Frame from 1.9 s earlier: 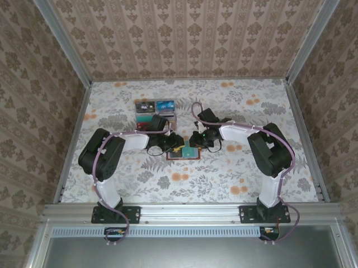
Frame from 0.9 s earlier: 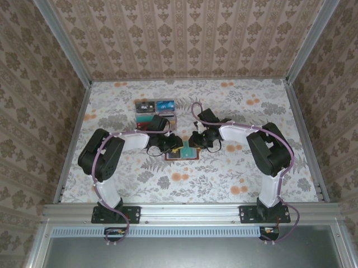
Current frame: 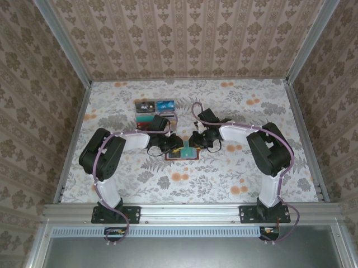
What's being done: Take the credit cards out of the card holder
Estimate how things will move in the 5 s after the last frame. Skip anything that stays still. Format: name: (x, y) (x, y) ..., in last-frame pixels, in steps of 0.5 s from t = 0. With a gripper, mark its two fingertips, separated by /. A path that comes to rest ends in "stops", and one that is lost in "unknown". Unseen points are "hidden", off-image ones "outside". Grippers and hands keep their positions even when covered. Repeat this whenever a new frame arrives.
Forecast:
teal credit card: (187, 149) (187, 148) (184, 147) (171, 138) (159, 128) (150, 121) (149, 119) (147, 118) stops
robot's left gripper: (181, 149)/(183, 147) (183, 147)/(183, 146) (179, 146)/(179, 146) (169, 138)/(169, 138) (152, 126)/(152, 126) (148, 116)/(148, 116) (147, 113)/(147, 113) (143, 118)/(143, 118) stops
robot's right gripper: (190, 147)/(193, 147) (191, 147)/(194, 147) (191, 147)/(194, 147) (190, 146)/(194, 147) (184, 130)/(197, 133) (189, 131)/(204, 134) (195, 132)/(210, 136) stops

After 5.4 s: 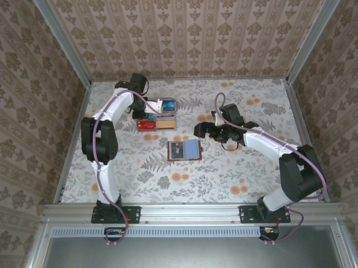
black credit card: (177, 150) (177, 150) (177, 150) (177, 150) (177, 150) (177, 150) (177, 150) (178, 150) (178, 150) (180, 150) (187, 149)
robot's left gripper: (146, 117)/(146, 118) (147, 110)/(147, 114) (136, 95)/(142, 100) (128, 119)/(139, 119) (136, 136)/(152, 132) (165, 145)/(173, 142) (170, 147)/(173, 145) stops
robot's right gripper: (195, 133)/(210, 137) (195, 133)/(210, 137) (185, 145)/(199, 144) (175, 149)/(186, 149) (178, 148)/(185, 149) (180, 150)/(184, 150) (181, 149)/(184, 149) (182, 148)/(185, 149) (182, 149)/(184, 150) (186, 149)/(186, 149) (192, 147)/(192, 147)

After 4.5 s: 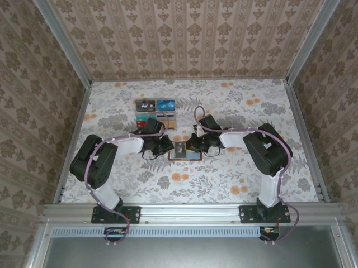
black credit card: (180, 150) (187, 149) (189, 142) (191, 136) (191, 134) (177, 131) (145, 117) (137, 100) (137, 91) (142, 97) (144, 103)
robot's left gripper: (170, 150)/(172, 149) (171, 148)/(173, 147) (177, 144)/(183, 139) (187, 140)/(192, 134) (190, 135)/(190, 135) (179, 132)/(179, 132) (139, 120)/(139, 120) (132, 98)/(132, 98) (135, 93)/(135, 93) (141, 101)/(141, 101) (144, 104)/(144, 104)
robot's right gripper: (186, 149)/(186, 149) (192, 147)/(192, 147) (199, 143)/(199, 144) (196, 134)/(197, 134) (198, 133)/(198, 134) (198, 134)/(207, 141) stops

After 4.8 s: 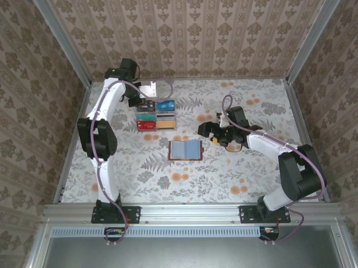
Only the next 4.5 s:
robot's left gripper: (143, 104)/(143, 104) (144, 104)/(144, 104) (143, 104)/(143, 104) (144, 101)/(144, 105) (145, 98)/(145, 102) (133, 87)/(144, 95) (131, 126)/(146, 128) (97, 133)/(117, 127) (95, 135)/(115, 129) (104, 129)/(123, 127)
robot's right gripper: (198, 133)/(210, 140) (196, 134)/(209, 140) (196, 133)/(209, 139) (196, 134)/(210, 139) (196, 134)/(210, 139) (184, 144)/(201, 144) (186, 148)/(204, 147) (226, 115)/(248, 118) (251, 123)/(271, 127) (246, 124)/(266, 126)

